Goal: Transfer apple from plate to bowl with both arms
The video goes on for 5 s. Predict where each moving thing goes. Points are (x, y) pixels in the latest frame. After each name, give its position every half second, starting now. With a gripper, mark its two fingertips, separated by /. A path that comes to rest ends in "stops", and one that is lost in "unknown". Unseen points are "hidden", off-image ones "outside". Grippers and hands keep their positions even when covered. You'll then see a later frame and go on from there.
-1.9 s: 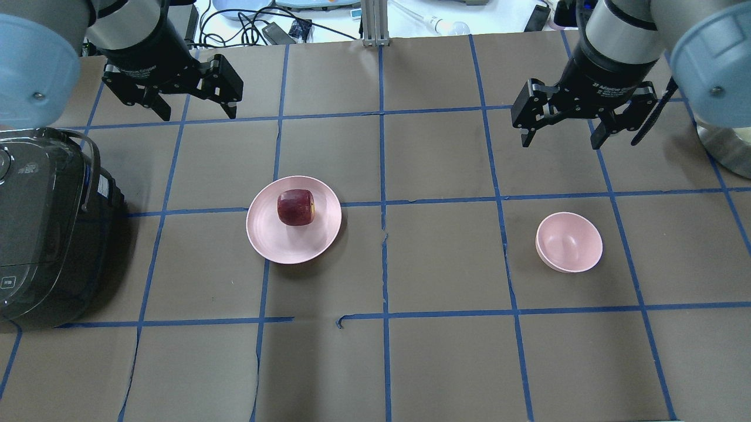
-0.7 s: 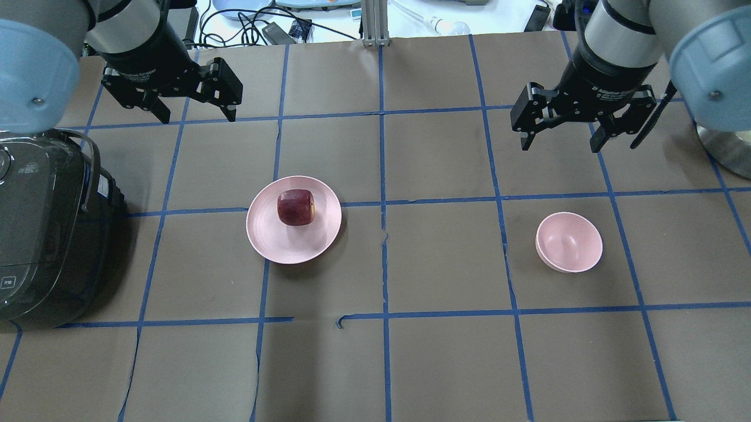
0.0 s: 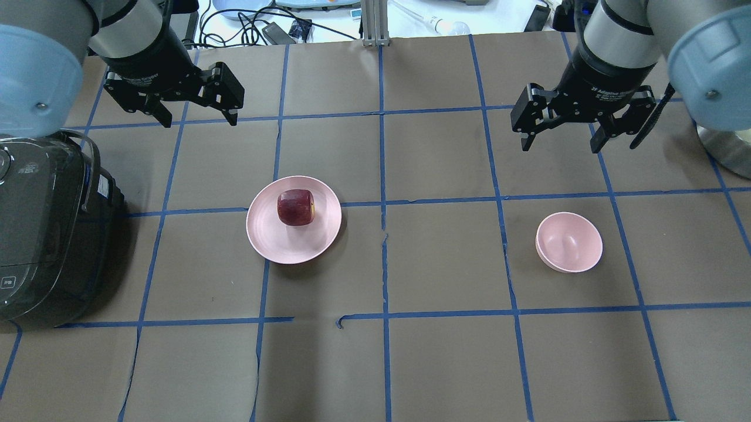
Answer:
small pink bowl: (569, 241) (569, 241) (569, 241) (569, 241) (569, 241) (569, 241) (569, 243) (570, 249) (524, 235) (467, 228) (434, 238)
robot's left gripper: (173, 123)/(233, 120) (172, 122)/(232, 119) (172, 122)/(232, 119) (172, 122)/(232, 119) (182, 124)/(240, 121) (224, 148)/(276, 146) (253, 193)/(298, 192) (271, 206)/(312, 204) (281, 211)/(319, 210) (277, 204)/(309, 204) (277, 196)/(310, 197)
robot's right gripper: (526, 145)/(590, 147) (526, 146)/(589, 148) (530, 145)/(591, 147) (567, 151)/(621, 149) (589, 213)/(632, 210) (576, 245)/(616, 243) (582, 251)/(603, 250) (592, 252)/(594, 252) (563, 240)/(565, 240) (493, 238)/(495, 238) (459, 248)/(461, 248)

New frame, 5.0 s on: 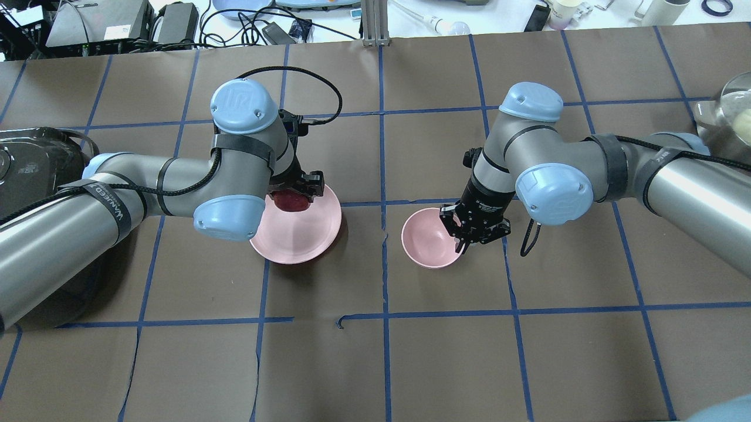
dark red apple: (291, 195) (299, 188) (330, 188) (387, 207) (425, 222) (431, 230) (437, 238) stops
robot's left gripper: (277, 196)/(311, 197) (284, 189)/(318, 190) (306, 181)/(342, 181) (362, 197)/(398, 191) (412, 230)/(448, 221) (424, 241)/(459, 233) (420, 241)/(457, 234) (409, 223)/(454, 214) (316, 174)/(364, 168) (205, 144)/(263, 139) (163, 119)/(226, 116)
robot's right gripper: (459, 248)/(461, 248) (449, 242)/(470, 247) (460, 200)/(506, 208) (510, 174)/(563, 177) (535, 146)/(595, 149) (563, 147)/(628, 145) (535, 137)/(598, 140) (539, 136)/(602, 139) (540, 135)/(605, 139) (534, 138)/(599, 142) (532, 139)/(597, 142)

